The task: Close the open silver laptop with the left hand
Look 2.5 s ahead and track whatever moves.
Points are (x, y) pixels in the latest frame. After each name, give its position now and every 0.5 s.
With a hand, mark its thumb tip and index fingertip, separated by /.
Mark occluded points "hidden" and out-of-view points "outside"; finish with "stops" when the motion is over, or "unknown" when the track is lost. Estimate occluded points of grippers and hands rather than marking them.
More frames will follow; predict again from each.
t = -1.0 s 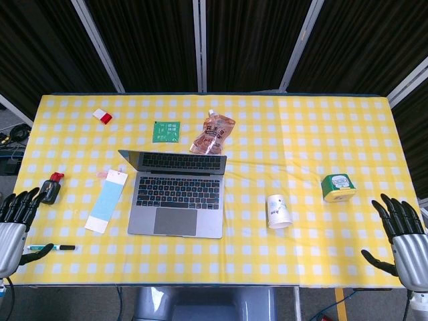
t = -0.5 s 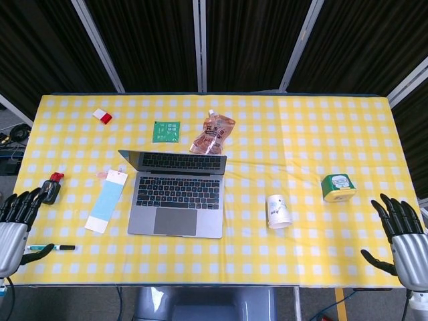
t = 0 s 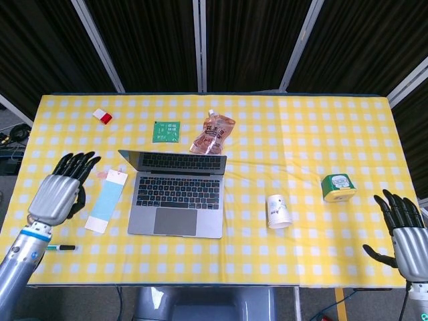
silver laptop: (175, 194) (175, 194) (176, 199) (176, 204) stops
left robot hand: (82, 187)/(100, 157) (132, 154)/(151, 129) (136, 162)/(155, 147) (138, 181)/(157, 174) (145, 206)/(163, 202) (152, 217)/(169, 215)

